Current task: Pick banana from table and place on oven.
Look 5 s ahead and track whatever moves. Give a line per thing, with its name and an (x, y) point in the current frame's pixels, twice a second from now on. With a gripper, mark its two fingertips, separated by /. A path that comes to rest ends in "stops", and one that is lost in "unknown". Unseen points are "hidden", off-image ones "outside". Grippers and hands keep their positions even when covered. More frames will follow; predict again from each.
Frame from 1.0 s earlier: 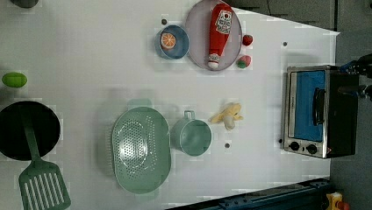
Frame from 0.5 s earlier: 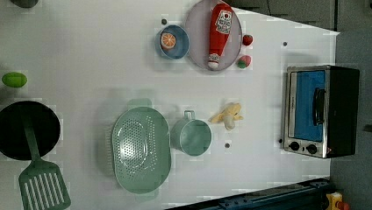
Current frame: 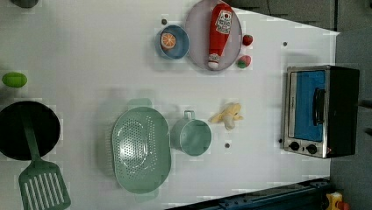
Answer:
peeled toy banana: (228, 116) (228, 116) (228, 116) (228, 117) (224, 122) stops
black robot gripper: (359, 103)/(365, 132) (318, 103)/(326, 128) (277, 103)/(287, 124) (236, 103)/(247, 120) (233, 106)/(239, 114) (244, 115)/(249, 120) (307, 111)/(311, 117) (365, 105)/(367, 112) (364, 111)/(365, 116) (362, 118)/(364, 120) (366, 127)/(368, 128)

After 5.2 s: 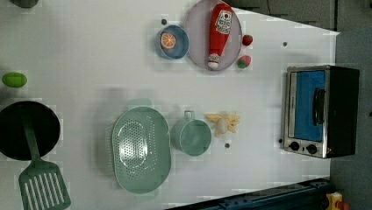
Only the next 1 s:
black robot gripper: (369, 131)/(370, 133) (359, 105)/(360, 107) outside

